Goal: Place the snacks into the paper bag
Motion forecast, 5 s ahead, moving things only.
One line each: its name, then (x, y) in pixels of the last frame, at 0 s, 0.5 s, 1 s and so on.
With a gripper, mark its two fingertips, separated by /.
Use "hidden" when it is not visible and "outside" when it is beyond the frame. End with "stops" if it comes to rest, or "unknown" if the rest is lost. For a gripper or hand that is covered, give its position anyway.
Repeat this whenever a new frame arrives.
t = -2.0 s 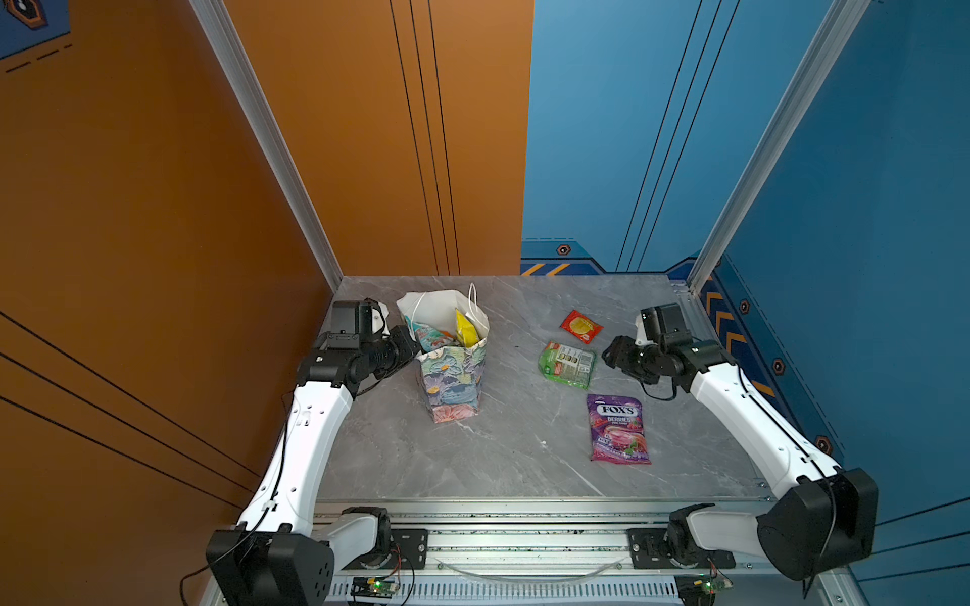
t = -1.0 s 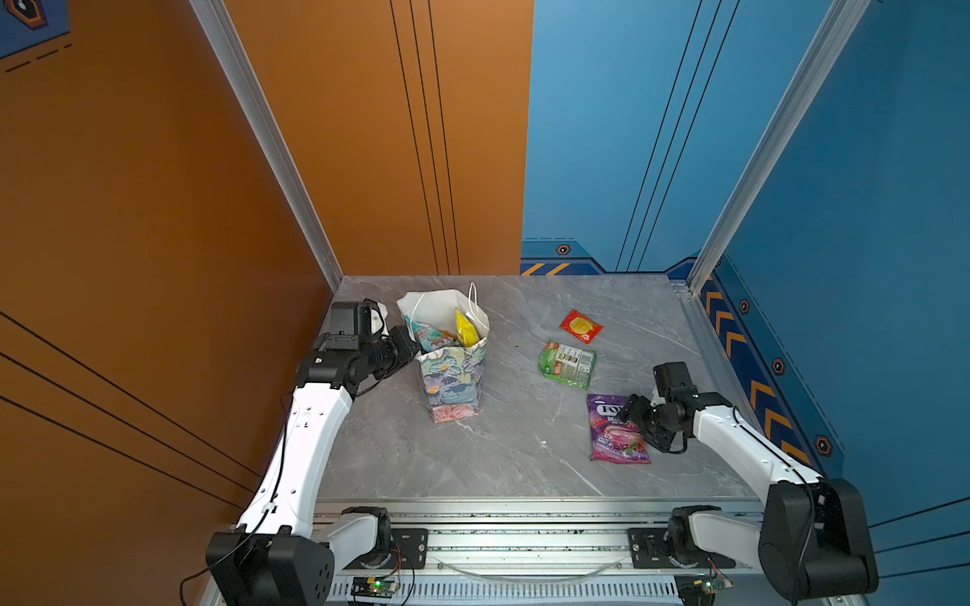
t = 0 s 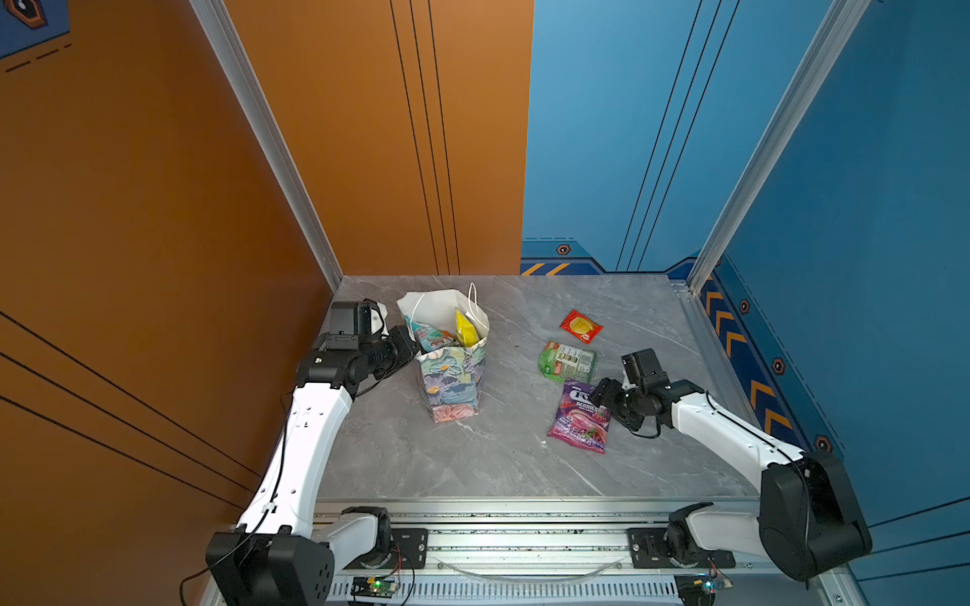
purple Fox's candy bag: (582, 417) (580, 416) (573, 410) (573, 399) (574, 379) (556, 344) (508, 288) (480, 241) (460, 243) (440, 251) (437, 286)
robot's right gripper: (589, 400)/(613, 416) (590, 412)/(610, 428) (590, 413)/(595, 418) (596, 393)/(596, 393) (582, 365)/(583, 366) (561, 337)/(562, 337) (514, 279)/(515, 279) (483, 233)/(484, 233) (455, 230)/(455, 230) (439, 239)/(439, 240) (440, 281)/(440, 281)

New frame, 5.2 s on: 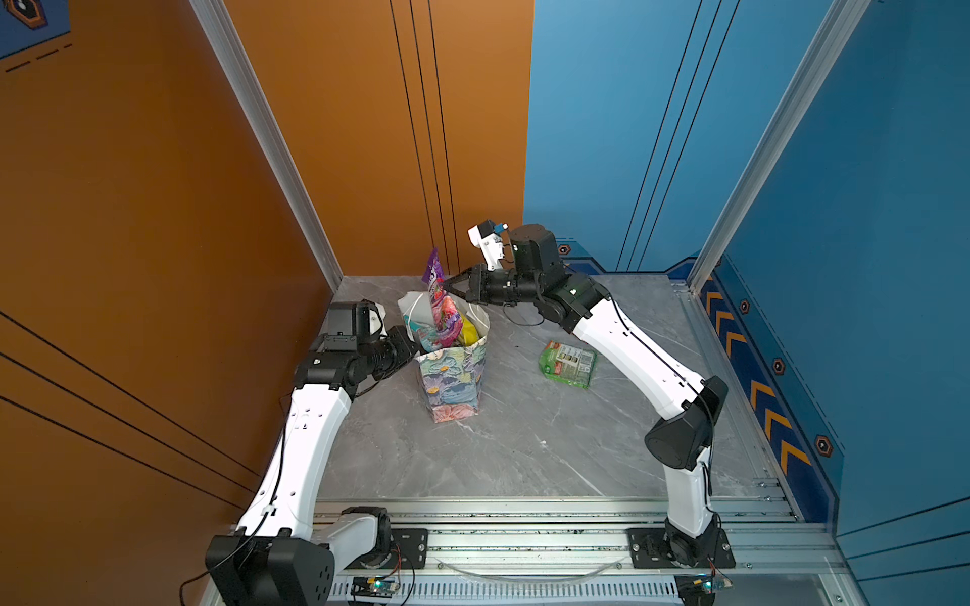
purple Fox's candy bag: (441, 298) (453, 321) (452, 332) (450, 342) stops
green snack packet: (567, 364) (567, 364) (567, 364) (567, 364) (567, 364) (567, 364) (567, 364) (567, 364) (566, 364) (560, 362) (555, 346)
robot's right gripper: (444, 286)/(445, 286) (451, 311)/(451, 311) (450, 318)/(451, 318) (448, 333)/(450, 333) (445, 306)/(464, 306) (517, 287)/(537, 291) (585, 342)/(603, 355) (588, 355)/(603, 366) (585, 359)/(599, 369) (581, 360)/(582, 361) (578, 339)/(578, 340)

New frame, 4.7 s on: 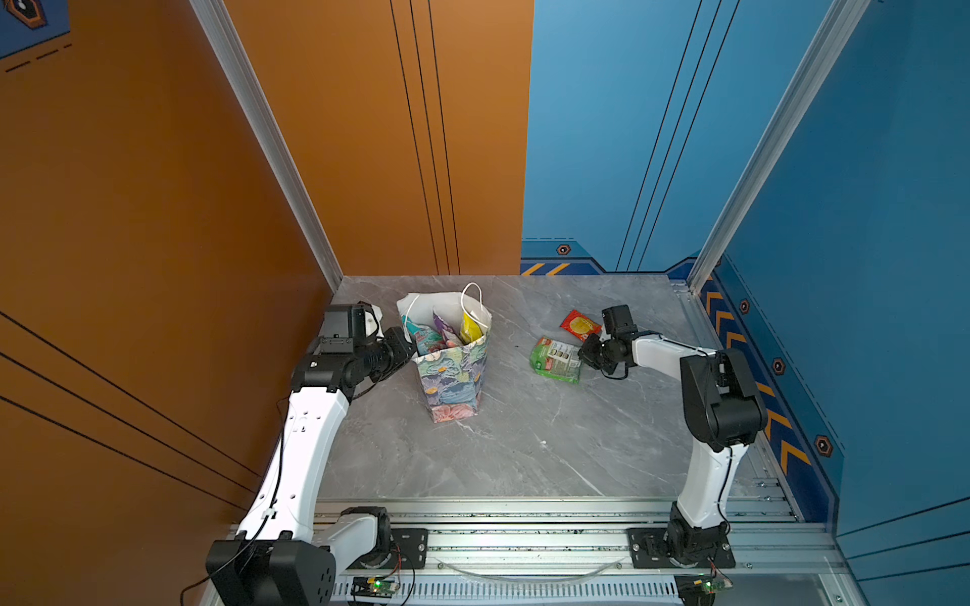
green snack packet: (556, 361) (551, 333) (531, 294) (498, 250) (457, 246) (430, 264) (452, 279) (447, 300) (441, 317) stops
robot's right gripper: (581, 358)/(582, 358) (570, 320)/(571, 321) (556, 281)/(557, 282) (525, 230)/(526, 231) (479, 233)/(480, 233) (453, 253)/(454, 253) (474, 269)/(475, 269) (471, 282)/(472, 282) (461, 301)/(462, 301) (478, 269)/(492, 274) (471, 287)/(486, 289)

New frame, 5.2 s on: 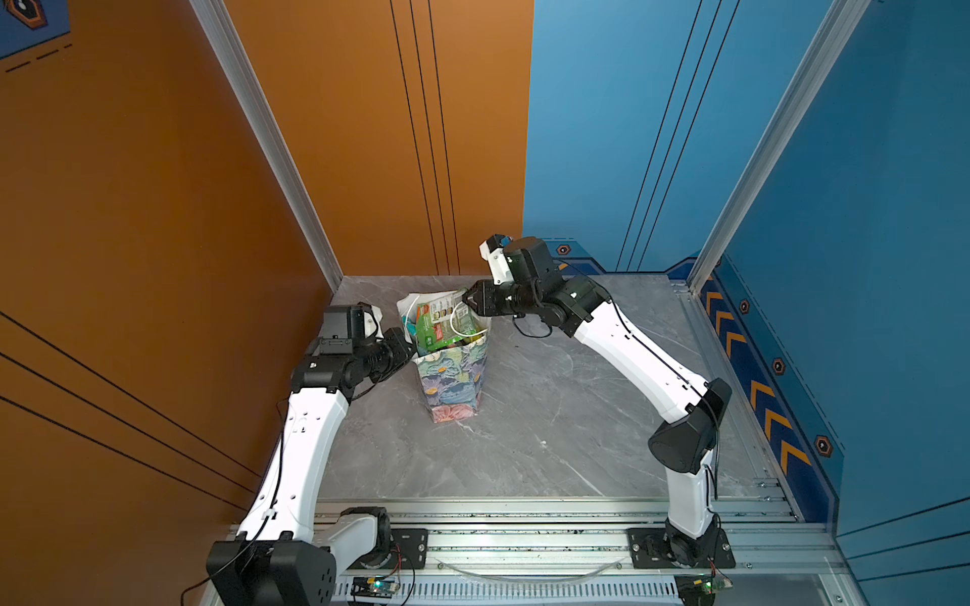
robot's right gripper: (464, 298)/(474, 298) (457, 320)/(467, 319) (462, 305)/(475, 304) (460, 298)/(472, 298) (453, 313)/(465, 312) (488, 269)/(503, 271) (565, 292)/(580, 298) (596, 328)/(610, 337) (594, 328)/(607, 336) (589, 327)/(600, 336) (592, 328)/(592, 328)

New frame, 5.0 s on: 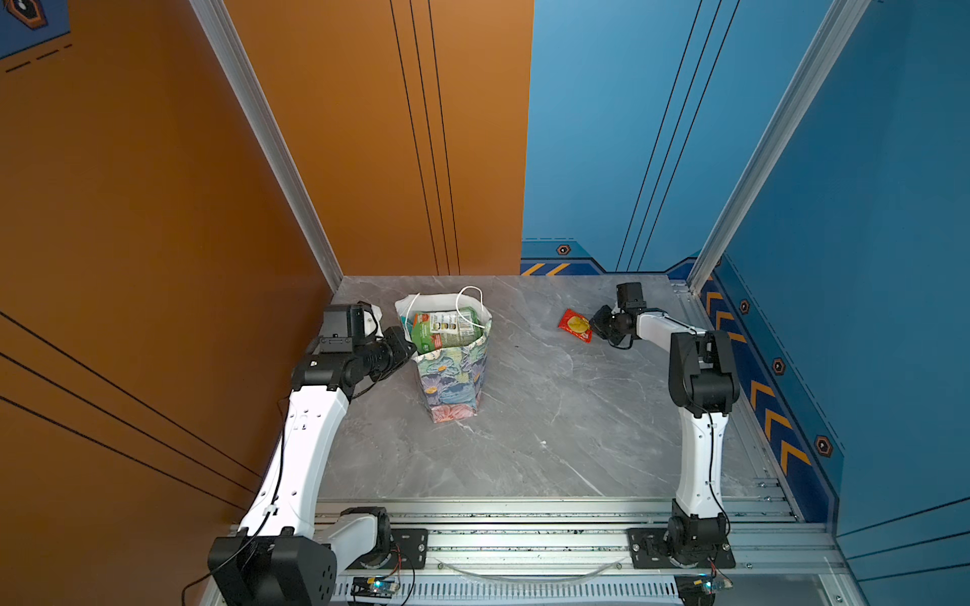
small red snack packet: (576, 324) (563, 310) (537, 276) (490, 273) (446, 274) (437, 313) (443, 332) stops
robot's left gripper: (415, 347)/(415, 347) (415, 347)/(415, 347) (415, 347)/(415, 346) (415, 347)/(416, 347) (415, 347)/(416, 347) (415, 347)/(416, 347) (415, 347)/(416, 346) (401, 357)/(429, 334) (375, 345)/(409, 334) (360, 368)/(396, 351) (345, 407)/(383, 388)
robot's right gripper: (592, 328)/(592, 328) (587, 300)/(588, 300) (544, 266)/(545, 266) (495, 226)/(495, 227) (454, 263)/(454, 263) (443, 300)/(444, 300) (460, 279)/(475, 282) (525, 267)/(549, 276) (589, 299)/(625, 310) (629, 355)/(670, 362) (639, 360)/(678, 367)

